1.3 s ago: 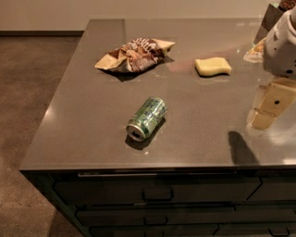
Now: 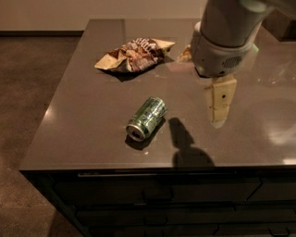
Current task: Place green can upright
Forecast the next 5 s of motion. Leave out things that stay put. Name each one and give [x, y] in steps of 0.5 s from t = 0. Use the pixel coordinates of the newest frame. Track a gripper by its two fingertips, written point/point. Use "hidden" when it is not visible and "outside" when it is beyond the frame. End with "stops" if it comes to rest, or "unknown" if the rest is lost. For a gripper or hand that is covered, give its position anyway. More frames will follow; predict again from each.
green can: [147, 119] [147, 119] [147, 119] [147, 119] [147, 119] [148, 121] [150, 121] [154, 104] [160, 93] [167, 87] [170, 87]
robot gripper: [217, 126]/[179, 60] [205, 127]/[156, 71] [193, 127]/[134, 81] [184, 135]/[130, 93] [176, 143]/[127, 105] [163, 147]/[127, 119] [152, 145]/[129, 125] [150, 125]/[133, 106] [152, 109]/[140, 91] [154, 96]/[148, 80] [157, 88]/[153, 74]

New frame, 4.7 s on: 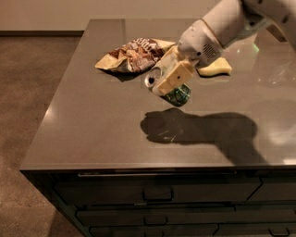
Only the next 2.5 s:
green can: [168, 87] [170, 87] [171, 89] [171, 95] [171, 100] [173, 102]
robot gripper: [155, 93]/[149, 77] [157, 86]/[155, 72] [160, 84]/[160, 70] [162, 89]/[163, 75] [163, 95]/[165, 79] [164, 99]/[167, 82]

